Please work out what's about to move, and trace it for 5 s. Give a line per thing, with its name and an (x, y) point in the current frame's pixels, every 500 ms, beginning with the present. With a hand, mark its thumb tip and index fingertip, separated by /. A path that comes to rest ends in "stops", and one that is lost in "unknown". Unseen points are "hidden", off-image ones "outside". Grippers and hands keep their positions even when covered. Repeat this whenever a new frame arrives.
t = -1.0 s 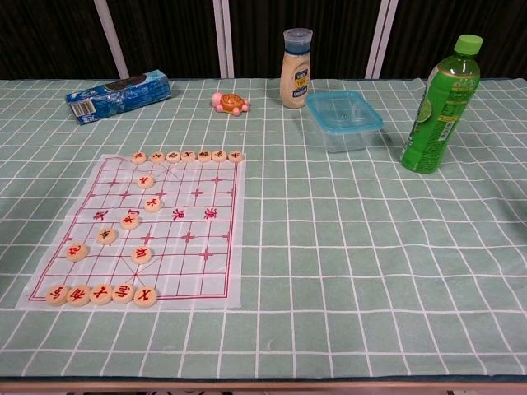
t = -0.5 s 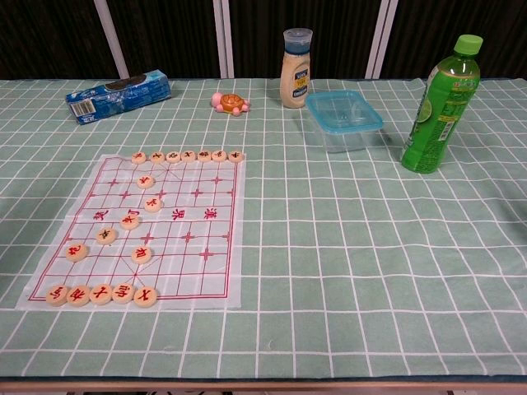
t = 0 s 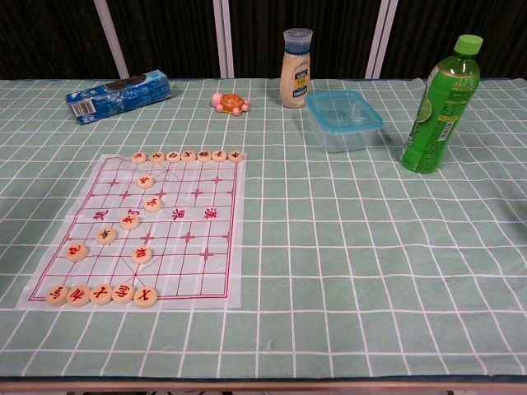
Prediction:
round wooden chess piece with red character: (138, 157) (138, 157) (138, 157) (138, 157) (138, 157) (138, 157) (138, 157) (138, 157) (139, 157) (139, 150) (148, 143)
black robot hand with orange fingertips: outside outside outside (43, 102)/(55, 64) (90, 128)/(96, 105) (110, 145)/(115, 127) (125, 155)/(130, 141) (134, 161)/(138, 148) (137, 163)/(141, 152) (137, 155)/(141, 144) (147, 148)/(151, 137)

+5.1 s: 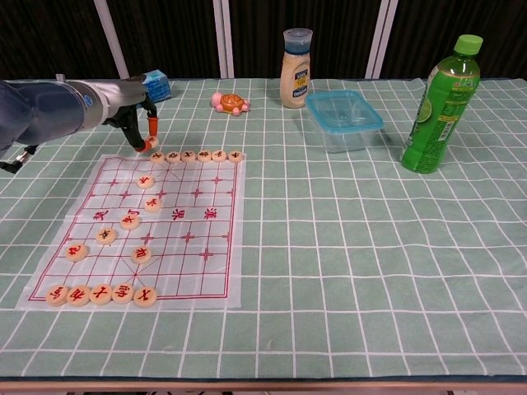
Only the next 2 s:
round wooden chess piece with red character: (151, 142) (154, 150) stops
black robot hand with orange fingertips: (149, 146)/(153, 136) (153, 154)/(156, 144) (154, 156)/(157, 144) (153, 153)/(160, 128) (144, 128)/(152, 78)

